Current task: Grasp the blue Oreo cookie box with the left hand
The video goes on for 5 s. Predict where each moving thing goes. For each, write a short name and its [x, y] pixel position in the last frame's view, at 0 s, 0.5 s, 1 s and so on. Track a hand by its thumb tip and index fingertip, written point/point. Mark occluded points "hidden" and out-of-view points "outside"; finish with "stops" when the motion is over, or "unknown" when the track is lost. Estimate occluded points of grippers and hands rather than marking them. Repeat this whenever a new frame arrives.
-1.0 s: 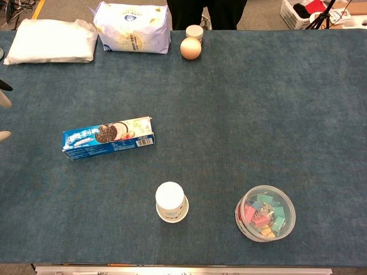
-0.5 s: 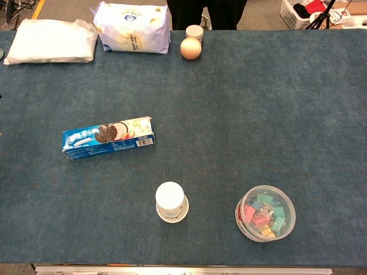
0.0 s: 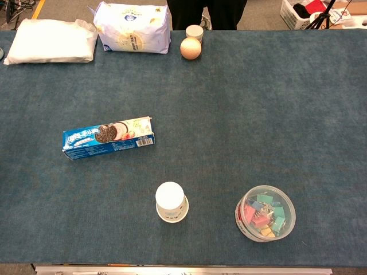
five-fingered robot hand: outside outside outside outside [18, 145]/[22, 122] [48, 157]/[61, 127] [63, 158]/[79, 119] [74, 159]/[82, 122] [72, 159]/[78, 128] [71, 161]/[80, 131] [73, 161]/[80, 132]

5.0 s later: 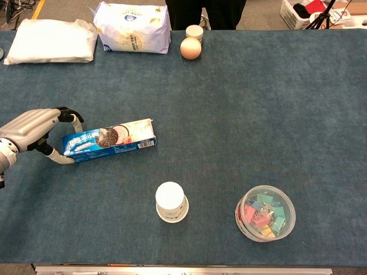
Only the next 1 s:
five-fingered robot hand: [73, 161]/[80, 132] [81, 156]/[86, 129] [77, 159]/[83, 132]

